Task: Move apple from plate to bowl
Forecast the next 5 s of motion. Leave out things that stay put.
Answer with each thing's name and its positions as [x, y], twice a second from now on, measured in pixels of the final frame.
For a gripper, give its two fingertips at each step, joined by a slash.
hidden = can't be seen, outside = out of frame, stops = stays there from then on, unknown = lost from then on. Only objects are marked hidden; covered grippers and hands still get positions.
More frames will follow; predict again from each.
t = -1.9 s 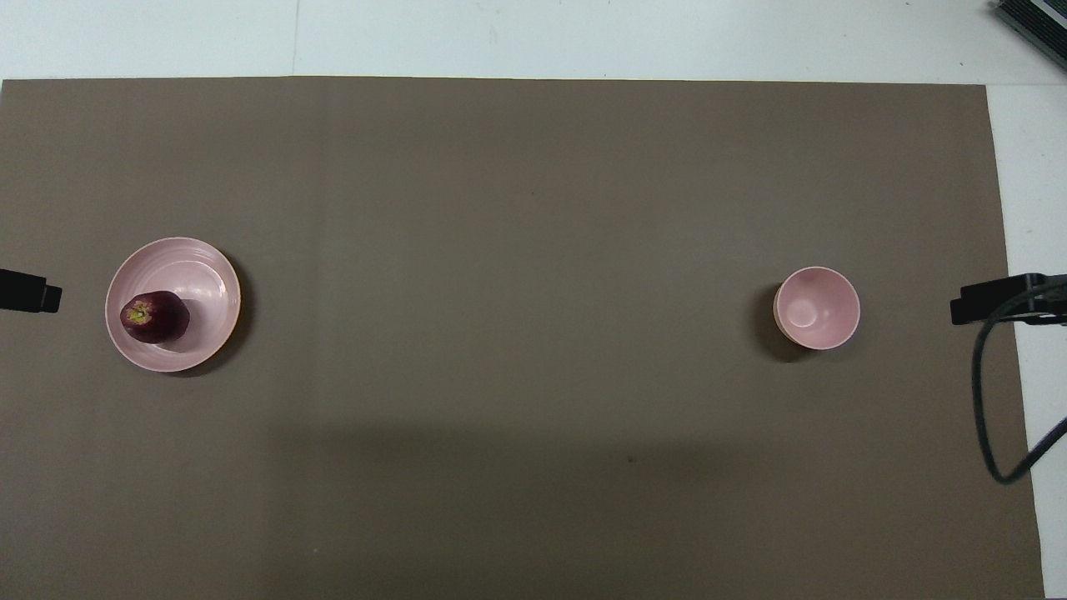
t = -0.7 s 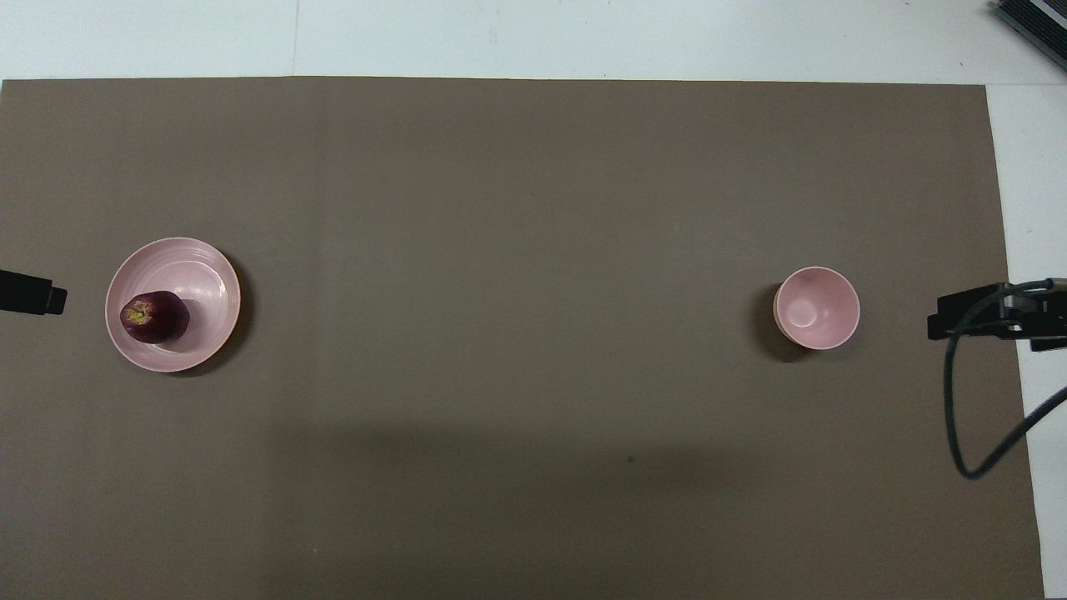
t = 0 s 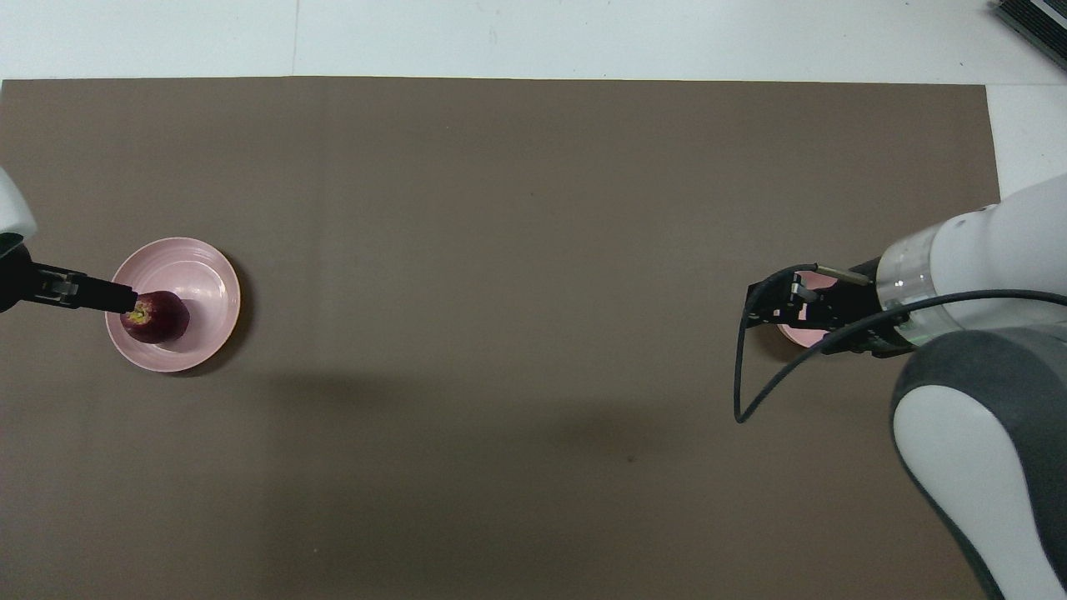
dark red apple: [155, 317] [155, 317] [155, 317] [159, 307] [200, 286] [365, 266] [422, 263] [451, 266] [470, 273] [475, 281] [482, 281]
robot's left gripper: [118, 300]/[36, 286] [123, 298]/[54, 287] [162, 313]/[104, 303] [156, 302]/[112, 294] [216, 273]/[178, 270] [372, 252]/[338, 255] [436, 252]/[403, 256] [471, 263]/[436, 264] [481, 271]/[446, 273] [481, 274]/[446, 276] [485, 278]/[437, 285]
robot's right gripper: [821, 343]/[747, 318] [679, 346]/[617, 309] [609, 357]/[558, 312] [584, 358]/[539, 307] [546, 334]/[515, 271] [478, 319]/[472, 241] [471, 312]/[469, 232] [476, 313]/[467, 233] [476, 315]/[468, 240] [476, 317]/[468, 248] [483, 311]/[476, 247]

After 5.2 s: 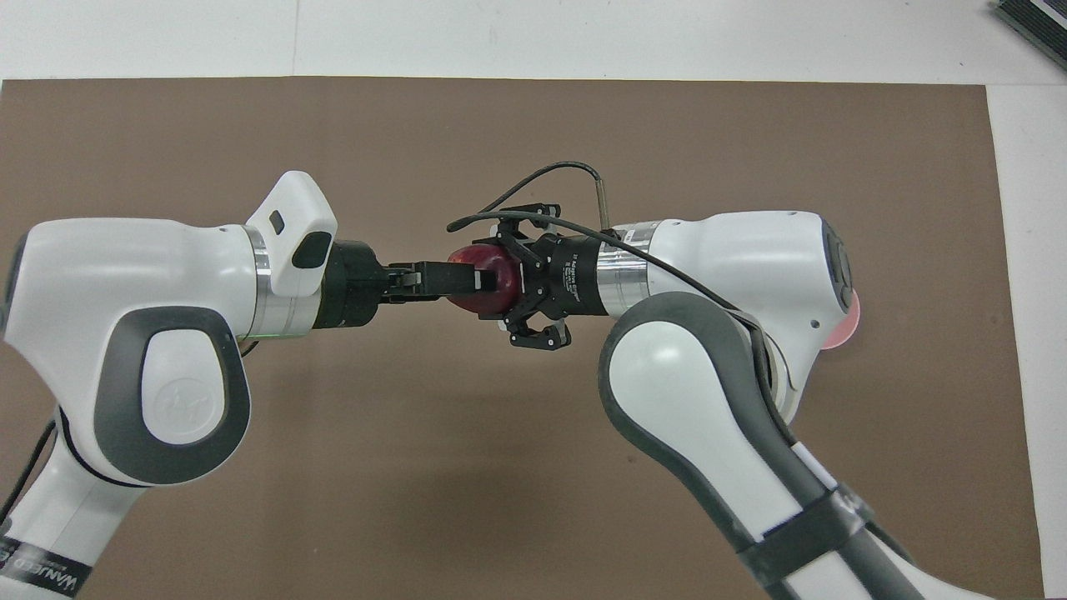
dark red apple: [485, 280] [532, 295] [654, 322] [749, 319] [821, 306] stops
robot's left gripper: [484, 277]/[432, 285] [466, 289]/[406, 286] [383, 299]/[321, 295] [299, 282]/[228, 272] [183, 233]/[98, 224] [154, 257]/[54, 242] [103, 273]/outside [86, 290]/outside [64, 305]/outside stops
robot's right gripper: [488, 312]/[481, 249] [558, 327]/[538, 272] [705, 335]/[664, 299] [833, 311]/[786, 290] [836, 301]/[790, 285] [842, 308]/[797, 293] [844, 305]/[790, 287] [885, 284]/[821, 266] [983, 302]/[898, 285] [950, 318]/[856, 305] outside/[996, 339]

